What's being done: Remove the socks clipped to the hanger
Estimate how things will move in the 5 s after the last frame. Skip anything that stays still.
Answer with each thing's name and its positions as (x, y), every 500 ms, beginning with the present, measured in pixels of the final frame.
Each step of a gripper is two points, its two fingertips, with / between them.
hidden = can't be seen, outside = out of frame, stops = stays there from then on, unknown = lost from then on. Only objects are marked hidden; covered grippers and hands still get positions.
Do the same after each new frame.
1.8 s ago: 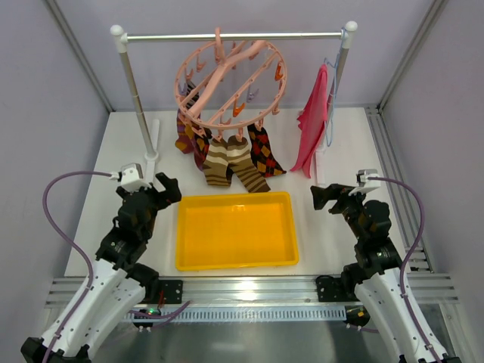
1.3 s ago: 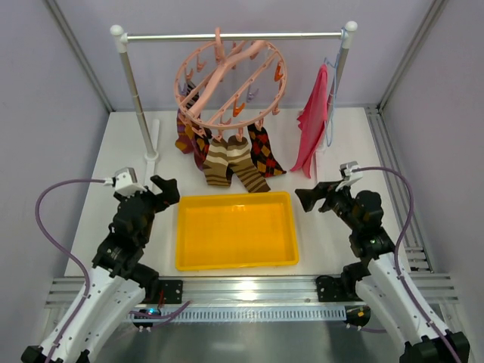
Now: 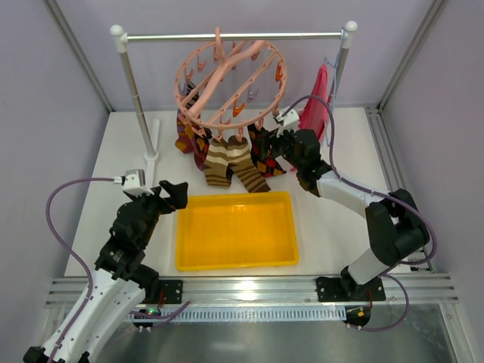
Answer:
black, red and orange argyle sock: (263, 154) (259, 159) (251, 165) (244, 169) (240, 173) (243, 180) (245, 183) (244, 178) (237, 175) (234, 179) (233, 182)
brown striped sock: (246, 166) (242, 167) (234, 170) (226, 171) (221, 170) (220, 167) (222, 167) (219, 167) stops
brown striped sock: (216, 163) (214, 162) (209, 161) (205, 160) (203, 158) (203, 157) (203, 160) (201, 160) stops
purple and maroon striped sock: (190, 138) (189, 137) (189, 134) (189, 132) (189, 131) stops
robot's left gripper: (162, 187)/(186, 183) (165, 186)/(189, 182) (173, 185)/(197, 185) (196, 185)/(221, 189) (217, 183)/(242, 190) (233, 180)/(258, 187) (246, 179)/(260, 183) (254, 181)/(255, 181) (245, 182)/(245, 182) (238, 191)/(238, 191) (236, 193)/(236, 193)
robot's right gripper: (253, 141)/(269, 133) (247, 145)/(248, 144) (236, 150)/(236, 150) (232, 156)/(233, 156) (225, 161)/(226, 160) (229, 158)/(229, 158) (236, 159)/(237, 159) (236, 166)/(242, 163) (243, 177)/(269, 166) (232, 164)/(260, 153) (217, 155)/(244, 143)

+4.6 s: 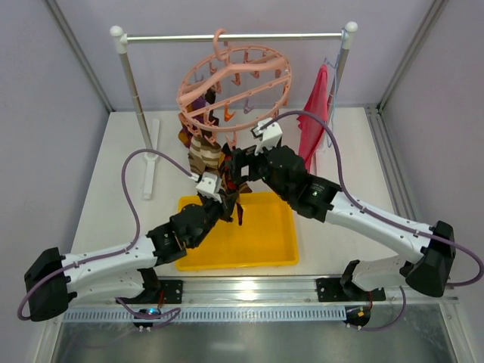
black, red and orange argyle sock: (234, 181) (233, 182) (230, 191) (228, 198) (238, 217) (254, 236) (260, 236) (259, 229) stops
brown striped sock: (216, 166) (216, 166) (214, 165) (221, 166) (232, 166) (239, 166) (237, 166) stops
brown striped sock: (199, 157) (199, 157) (197, 156) (200, 157) (207, 159) (212, 160) (211, 160) stops
robot's left gripper: (238, 192)/(238, 192) (235, 194)/(235, 194) (234, 194)/(234, 194) (232, 195)/(232, 195) (236, 208)/(236, 208) (259, 227)/(259, 228) (262, 223)/(280, 240) (228, 211)/(254, 220) (204, 201)/(230, 202) (228, 181)/(252, 184) (229, 172)/(254, 171)
robot's right gripper: (227, 162)/(254, 150) (214, 153)/(240, 141) (223, 140)/(230, 137) (218, 142)/(236, 133) (231, 158)/(258, 147) (279, 179)/(309, 175) (299, 182)/(329, 181) (297, 183)/(326, 182) (288, 182)/(315, 181) (292, 182)/(316, 182) (292, 182)/(316, 180)

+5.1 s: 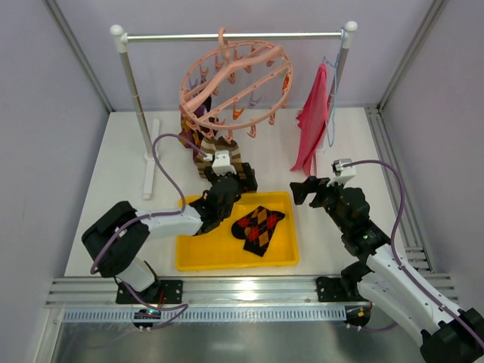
brown striped sock: (234, 166) (230, 167) (224, 168) (216, 172) (212, 175) (212, 177) (211, 178) (211, 180) (216, 194) (224, 204) (245, 224)
robot's left gripper: (228, 172)/(253, 169) (231, 170)/(240, 168) (229, 173)/(229, 172) (227, 180)/(227, 180) (221, 188)/(221, 188) (218, 189)/(218, 189) (218, 190)/(218, 190) (217, 190)/(217, 190) (217, 190)/(217, 190) (224, 196)/(224, 196) (251, 219)/(251, 219)
robot's right gripper: (292, 183)/(315, 181) (291, 184)/(315, 181) (290, 185)/(314, 182) (281, 191)/(303, 186) (238, 185)/(262, 173) (211, 170)/(235, 158) (198, 151)/(225, 141) (201, 145)/(220, 139) (205, 142)/(218, 138) (212, 159)/(236, 151) (263, 168)/(289, 167)

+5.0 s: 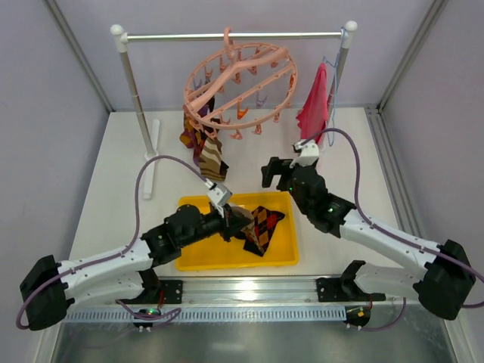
brown striped sock: (246, 225) (258, 235) (265, 230) stops
brown striped sock: (212, 160) (213, 160) (211, 160) (211, 160) (211, 160) (211, 160) (211, 160) (210, 160) (206, 161) (204, 164) (203, 173)
robot's left gripper: (251, 219)/(251, 219) (264, 229)/(265, 229) (256, 220)/(275, 241) (216, 204)/(242, 213) (187, 181)/(211, 180) (199, 177)/(222, 179) (200, 174)/(223, 173) (200, 172)/(218, 170) (209, 168)/(210, 168) (203, 170)/(203, 170) (204, 181)/(204, 181)
robot's right gripper: (263, 168)/(290, 167) (289, 175)/(315, 179) (287, 179)/(312, 183) (287, 178)/(312, 182) (290, 178)/(314, 183) (292, 180)/(315, 184) (293, 177)/(316, 182) (293, 178)/(317, 183) (293, 178)/(315, 183) (291, 180)/(314, 183) (272, 187)/(295, 185)

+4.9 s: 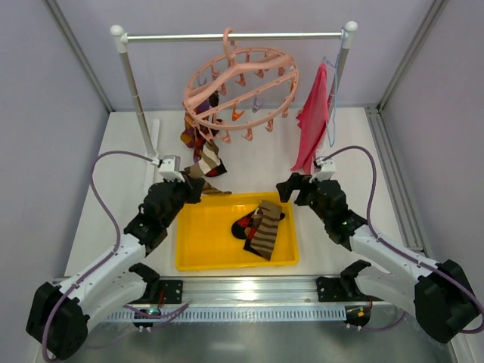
pink round clip hanger: (241, 88) (241, 87) (241, 87) (240, 87) (240, 87) (238, 88) (248, 85) stops
brown striped sock: (203, 172) (204, 179) (204, 183) (204, 185) (205, 192) (208, 204) (218, 210) (234, 220) (247, 227) stops
black, red and orange argyle sock: (207, 150) (207, 150) (207, 150) (207, 150) (207, 151) (206, 153) (215, 153) (221, 154) stops
purple and maroon striped sock: (194, 132) (194, 133) (194, 134) (194, 134) (193, 135) (192, 137) (198, 140) stops
robot's left gripper: (203, 179)/(204, 179) (204, 193)/(205, 193) (207, 196)/(207, 196) (208, 197)/(208, 197) (208, 198)/(208, 198) (209, 198)/(209, 198) (217, 203)/(217, 203) (239, 222)/(239, 222) (259, 229)/(259, 229) (252, 213)/(274, 228) (222, 191)/(247, 200)
robot's right gripper: (277, 185)/(300, 184) (235, 182)/(258, 171) (197, 166)/(222, 152) (190, 155)/(217, 142) (188, 148)/(216, 136) (204, 138)/(210, 136) (202, 154)/(229, 142) (243, 176)/(271, 169) (289, 176)/(316, 178) (296, 178)/(323, 181) (296, 180)/(322, 183)

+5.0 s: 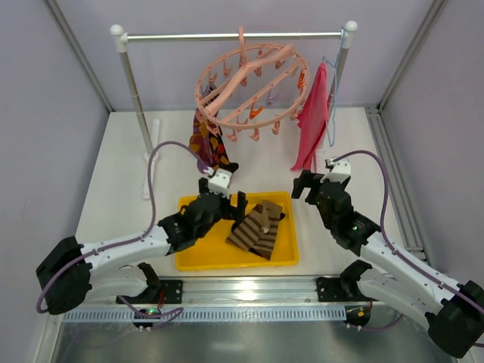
black, red and orange argyle sock: (219, 154) (220, 155) (222, 155) (221, 156) (219, 161) (216, 165) (218, 174) (219, 176) (219, 177) stops
robot's left gripper: (221, 191)/(246, 200) (203, 179)/(228, 180) (217, 159)/(240, 155) (222, 151)/(233, 148) (230, 152)/(230, 152) (217, 155)/(217, 155) (220, 171)/(220, 171) (223, 172)/(223, 173) (225, 174)/(225, 174) stops
robot's right gripper: (296, 180)/(322, 183) (293, 179)/(319, 182) (286, 180)/(311, 181) (285, 180)/(309, 180) (286, 180)/(310, 180) (270, 182)/(296, 177) (232, 166)/(261, 158) (208, 157)/(238, 148) (206, 147)/(237, 141) (207, 145)/(236, 139) (220, 137)/(221, 137)

